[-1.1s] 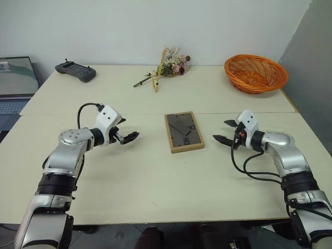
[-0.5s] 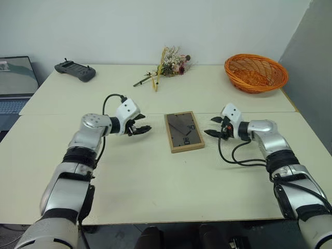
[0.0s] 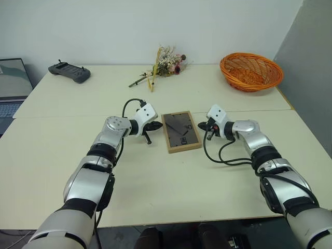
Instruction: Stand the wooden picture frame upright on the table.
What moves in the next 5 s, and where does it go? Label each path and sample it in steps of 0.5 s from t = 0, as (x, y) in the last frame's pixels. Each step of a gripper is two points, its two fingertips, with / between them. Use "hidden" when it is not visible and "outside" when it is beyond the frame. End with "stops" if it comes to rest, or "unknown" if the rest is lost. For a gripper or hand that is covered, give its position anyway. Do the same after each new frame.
wooden picture frame: (182, 131) (177, 141) (170, 152) (162, 159) (162, 159) (158, 158) (155, 157) (158, 153) (165, 146) (171, 140) (172, 141)
left gripper: (163, 125)/(162, 124) (160, 139)/(159, 138) (149, 153)/(148, 152) (136, 165)/(135, 163) (138, 172)/(136, 170) (146, 170)/(144, 171) (154, 168)/(152, 173) (161, 166)/(159, 171) (168, 160)/(166, 165) (174, 157)/(172, 161) (176, 158)/(173, 163)
right gripper: (198, 126)/(199, 125) (193, 140)/(195, 139) (192, 151)/(193, 150) (192, 156)/(193, 155) (195, 148)/(196, 147) (188, 153)/(189, 151) (181, 157)/(182, 156) (186, 151)/(187, 147) (188, 138)/(189, 129) (186, 129)/(188, 116) (170, 140)/(173, 123)

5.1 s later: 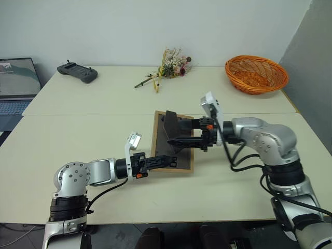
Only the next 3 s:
wooden picture frame: (173, 142) (171, 135) (171, 129) (172, 127) (174, 131) (176, 136) (174, 131)
left gripper: (176, 159)/(173, 163) (175, 152)/(172, 156) (175, 144)/(173, 149) (178, 142)/(175, 148) (179, 148)/(177, 153) (181, 153)/(178, 157) (161, 135)/(159, 139)
right gripper: (167, 142)/(171, 125) (191, 140)/(193, 121) (198, 132)/(199, 112) (190, 123)/(193, 104) (190, 122)/(192, 104) (188, 124)/(185, 114) (183, 129)/(183, 122)

